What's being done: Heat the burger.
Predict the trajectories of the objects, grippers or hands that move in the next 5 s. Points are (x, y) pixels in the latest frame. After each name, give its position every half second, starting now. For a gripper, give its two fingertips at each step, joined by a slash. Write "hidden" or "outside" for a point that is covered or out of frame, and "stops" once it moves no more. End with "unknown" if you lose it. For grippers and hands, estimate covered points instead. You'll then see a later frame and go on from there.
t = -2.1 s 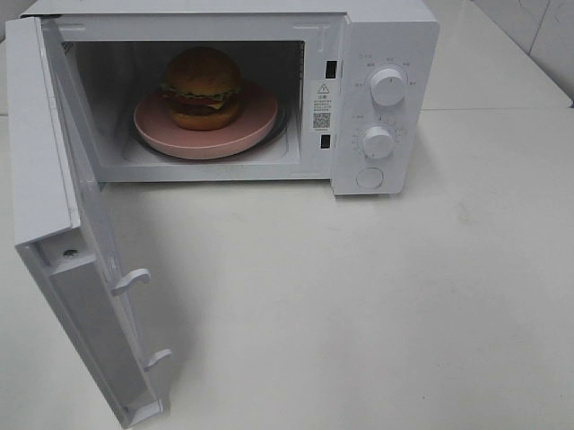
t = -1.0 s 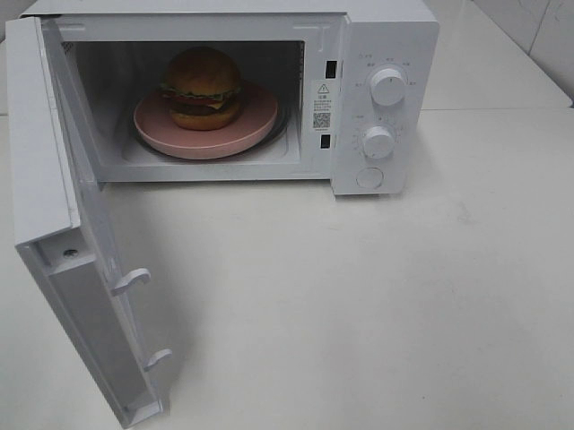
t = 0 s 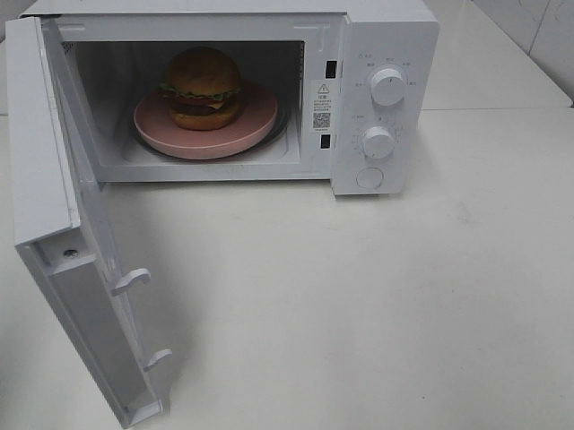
white microwave door: (76, 213) (76, 213) (77, 213) (82, 212) (93, 203) (134, 168) (175, 133) (191, 119) (192, 114) stops
left gripper: outside outside outside outside (63, 212)/(66, 227) (138, 170)/(143, 181) (212, 129)/(220, 134) (255, 91)/(264, 95) (265, 90)/(274, 93) (282, 92)/(291, 96) (264, 104)/(273, 109)

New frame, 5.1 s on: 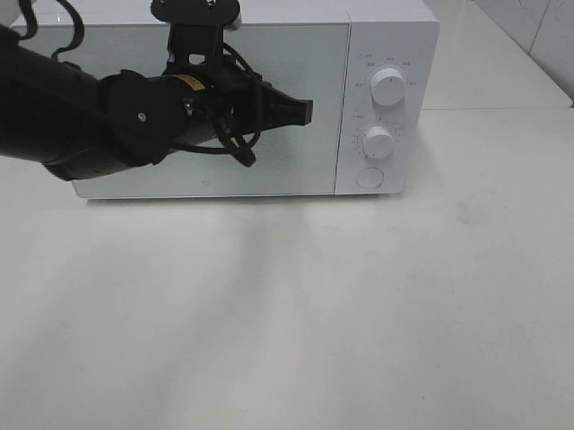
left gripper: (260, 107)/(269, 111) (314, 195)/(317, 207) (270, 230)/(260, 252) (63, 188)/(52, 208) outside outside outside outside outside outside outside

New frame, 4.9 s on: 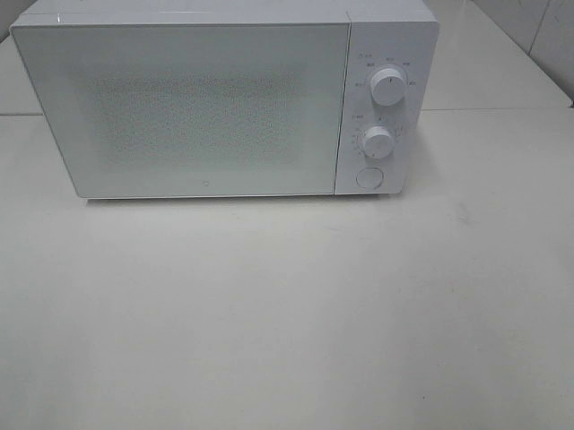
right gripper: outside outside (546, 128)/(553, 114) (546, 155)/(555, 142) (469, 194)/(488, 193) (412, 179)/(460, 186) (389, 163)/(437, 168) (365, 148)/(415, 150) (346, 139)/(397, 140) (352, 139)/(399, 140) (355, 140)/(397, 141)

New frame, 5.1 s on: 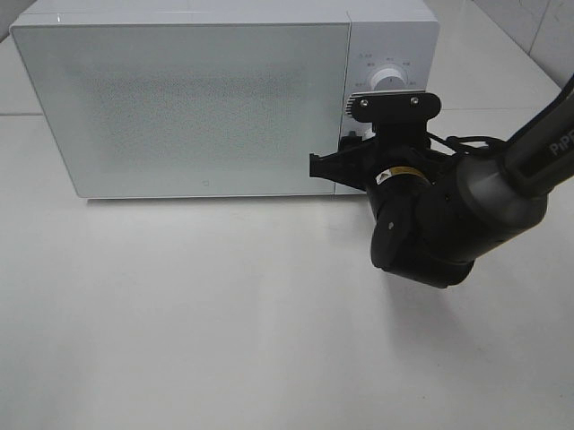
right gripper: (355, 141)/(396, 142) (363, 140)/(392, 142) (364, 136)/(391, 148) (374, 129)/(382, 156) (382, 129)/(373, 156) (382, 129)/(373, 156) (370, 133)/(376, 157) (357, 137)/(379, 159) (357, 151)/(380, 160) (389, 176)/(396, 165) (455, 192)/(450, 172)

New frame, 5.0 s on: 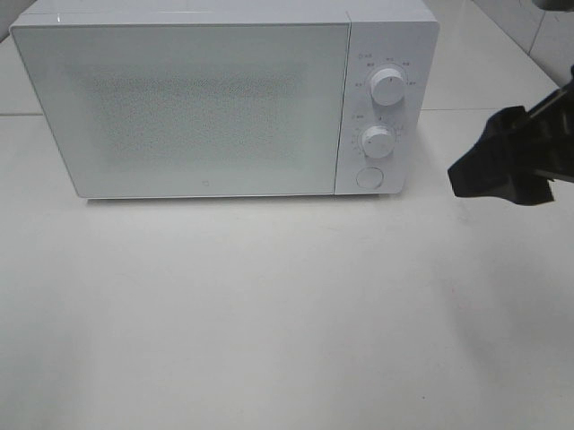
right gripper: (455, 192)/(450, 172) outside outside outside outside outside outside (546, 121)/(552, 101) (501, 138)/(507, 123) (441, 169)/(449, 161) (399, 183)/(407, 179)

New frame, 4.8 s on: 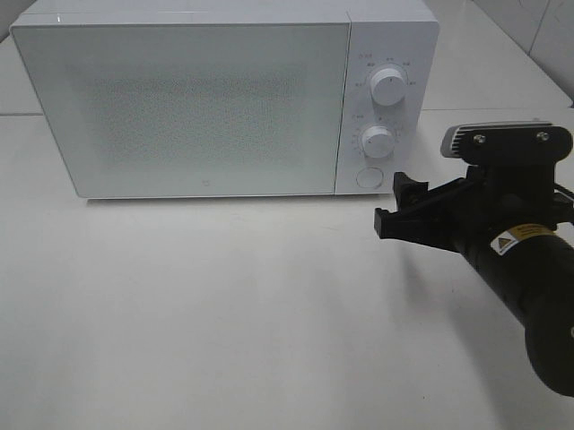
white microwave door: (192, 110) (192, 110) (192, 110) (192, 110) (192, 110) (192, 110) (192, 110) (192, 110) (192, 112) (182, 139) (135, 186)
right gripper: (396, 184)/(404, 179) (405, 181)/(413, 179) (413, 184)/(417, 189) (405, 197)/(408, 205) (388, 191)/(390, 199) (381, 181)/(383, 189) (369, 173)/(370, 181) stops

